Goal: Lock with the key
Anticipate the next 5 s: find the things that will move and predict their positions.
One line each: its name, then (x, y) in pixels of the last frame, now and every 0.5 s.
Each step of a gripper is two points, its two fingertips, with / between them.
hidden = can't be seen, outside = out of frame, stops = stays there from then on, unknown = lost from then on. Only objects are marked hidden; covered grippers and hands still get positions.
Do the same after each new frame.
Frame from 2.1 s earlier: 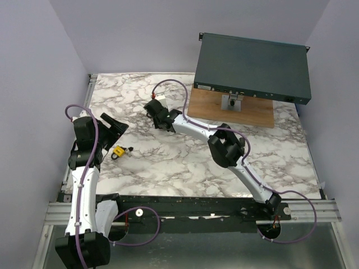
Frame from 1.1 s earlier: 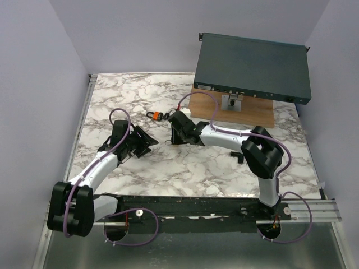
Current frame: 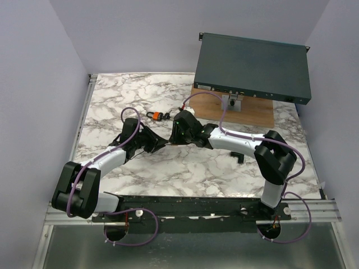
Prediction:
brass padlock: (173, 143) (173, 141) (172, 132) (167, 120) (168, 131) (170, 131) (171, 129) (172, 131) (175, 136) (176, 144) (175, 144)
small silver key: hidden hidden hidden (177, 120) hidden (182, 134) hidden hidden hidden hidden hidden
robot's left gripper: (166, 144)/(167, 141) (169, 140)/(169, 140) (166, 131)/(167, 130) (161, 120)/(161, 120) (162, 128)/(162, 128) (164, 128)/(164, 128) (165, 125)/(165, 125) (165, 125)/(165, 125) (162, 134)/(164, 138) (163, 139)/(164, 143) (164, 140)/(166, 144)
robot's right gripper: (171, 140)/(176, 140) (172, 139)/(177, 139) (171, 126)/(185, 125) (185, 125)/(194, 109) (177, 133)/(175, 116) (177, 138)/(174, 126) (172, 135)/(171, 128) (170, 132)/(170, 129) (178, 139)/(178, 137) (178, 146)/(178, 144) (178, 146)/(178, 144)

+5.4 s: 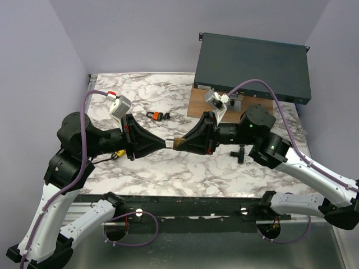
brass padlock: (175, 144) (175, 147) (174, 149) (174, 149) (172, 146) (170, 141) (168, 138) (168, 137) (169, 137) (169, 136) hidden
robot's left gripper: (166, 142)/(167, 144) (166, 145)/(166, 146) (168, 149)/(168, 149) (168, 147)/(168, 148) (168, 148)/(168, 148) (167, 140)/(167, 140) (165, 138)/(165, 138) (167, 138)/(167, 138) (168, 139)/(168, 139) stops
robot's right gripper: (176, 146)/(176, 144) (176, 148)/(176, 146) (174, 151)/(174, 149) (172, 151)/(172, 149) (171, 148)/(172, 146) (168, 141)/(169, 140) (166, 139)/(167, 137) (166, 138)/(167, 137) (165, 138)/(167, 136) (165, 138)/(166, 136) (163, 135)/(165, 134)

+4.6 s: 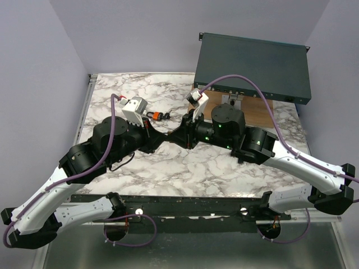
brass padlock: (169, 136) hidden hidden hidden hidden hidden (184, 131) (183, 131) (178, 127) (173, 131) (173, 131)
small silver key: hidden hidden hidden hidden hidden hidden hidden (194, 130) (189, 126) (184, 130) (184, 131)
robot's left gripper: (169, 138)/(170, 138) (169, 137)/(170, 137) (167, 139)/(167, 139) (169, 130)/(169, 131) (176, 133)/(176, 133) (178, 135)/(178, 135) (178, 134)/(179, 134) (176, 129)/(176, 129) (171, 125)/(171, 125) (165, 127)/(165, 128) (168, 129)/(168, 130)
robot's right gripper: (165, 137)/(166, 136) (162, 135)/(164, 134) (160, 136)/(162, 135) (164, 126)/(166, 125) (167, 130)/(175, 121) (170, 132)/(183, 117) (178, 132)/(191, 116) (185, 136)/(200, 119) (193, 122)/(207, 108) (200, 132)/(195, 114) (188, 130)/(185, 120)

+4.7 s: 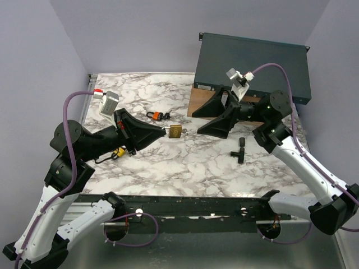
brass padlock: (172, 132) (173, 131) (174, 131) (174, 130) (173, 129) (169, 127) (165, 133) (162, 143) (159, 153) (157, 158) (157, 159)
robot's left gripper: (166, 129)/(166, 129) (168, 129)/(168, 129) (168, 128)/(168, 129) (168, 128)/(168, 128) (166, 126)/(166, 126) (163, 126)/(163, 126) (160, 124)/(160, 124) (157, 142)/(157, 141) (155, 156)/(155, 156) (148, 160)/(153, 155) (141, 144)/(151, 134)
robot's right gripper: (197, 129)/(192, 115) (187, 130)/(184, 122) (182, 132)/(181, 129) (183, 131)/(182, 129) (186, 130)/(186, 129) (191, 132)/(191, 131) (185, 127)/(186, 126) (174, 135)/(175, 134) (170, 147)/(171, 146) (166, 150)/(167, 150) (155, 155)/(156, 154)

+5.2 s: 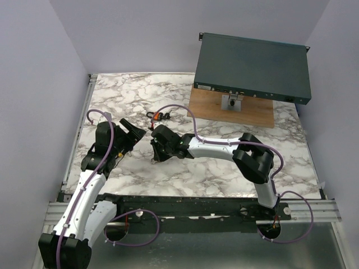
orange padlock with keys: (156, 116) (156, 116) (156, 116) (156, 116) (156, 116) (158, 118) (166, 127) (176, 137) stops
robot's left gripper: (135, 141)/(145, 131) (133, 142)/(143, 132) (134, 142)/(143, 132) (133, 138)/(143, 129) (133, 135)/(142, 126) (133, 136)/(142, 126) (135, 138)/(143, 129) (147, 145)/(154, 137) (159, 141)/(164, 135) (165, 135)/(168, 132) (166, 135)/(168, 133)
robot's right gripper: (156, 158)/(157, 157) (153, 158)/(156, 156) (152, 155)/(161, 150) (155, 118)/(170, 115) (153, 114)/(167, 110) (155, 115)/(163, 113) (167, 127)/(176, 126) (175, 135)/(184, 134) (174, 135)/(183, 134) stops

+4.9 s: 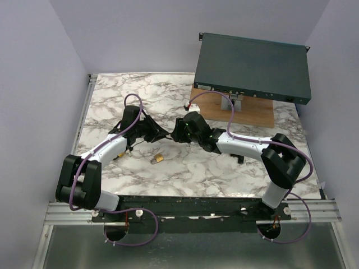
orange padlock with keys: (174, 136) (175, 136) (175, 135) (174, 128) (170, 112) (172, 110) (174, 115) (176, 119) stops
robot's left gripper: (166, 135)/(168, 133) (168, 135)/(169, 133) (169, 134)/(169, 134) (166, 129)/(167, 128) (162, 108)/(162, 108) (168, 112)/(168, 112) (167, 114)/(167, 114) (166, 116)/(166, 116) stops
robot's right gripper: (172, 134)/(181, 133) (172, 134)/(181, 133) (173, 133)/(181, 132) (172, 124)/(186, 122) (181, 121)/(193, 108) (181, 120)/(186, 100) (180, 131)/(180, 114) (183, 132)/(181, 123) (183, 129)/(181, 120) (181, 125)/(181, 120) (179, 126)/(178, 122)

